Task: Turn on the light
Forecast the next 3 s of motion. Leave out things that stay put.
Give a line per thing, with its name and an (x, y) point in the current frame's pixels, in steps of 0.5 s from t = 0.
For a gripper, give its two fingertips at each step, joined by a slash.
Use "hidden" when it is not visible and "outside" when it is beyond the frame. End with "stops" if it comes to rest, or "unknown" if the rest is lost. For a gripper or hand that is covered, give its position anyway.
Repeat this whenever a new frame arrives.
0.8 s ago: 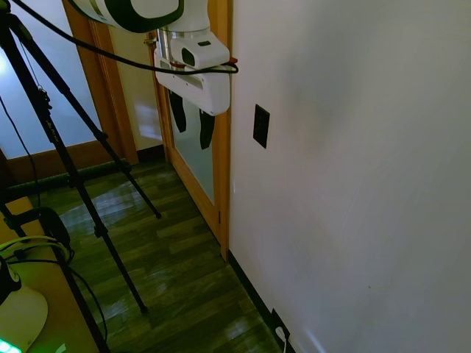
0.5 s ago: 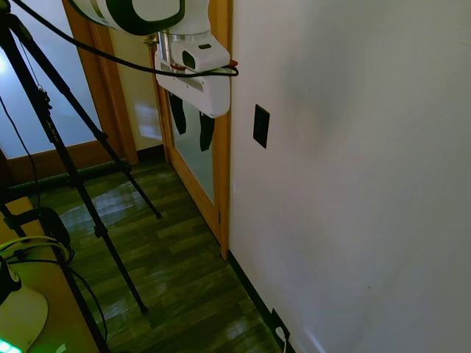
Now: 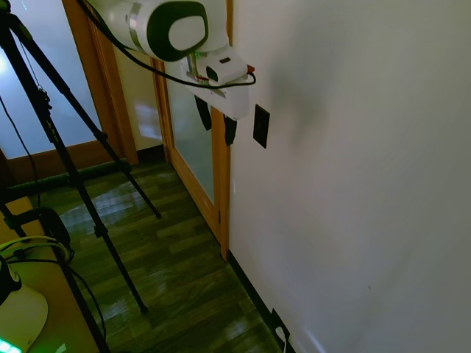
white gripper with black fingers: (208, 130)/(228, 146) (229, 128)/(248, 142) (247, 126)/(264, 140) (253, 133)/(263, 140) (258, 137)/(261, 139) stops

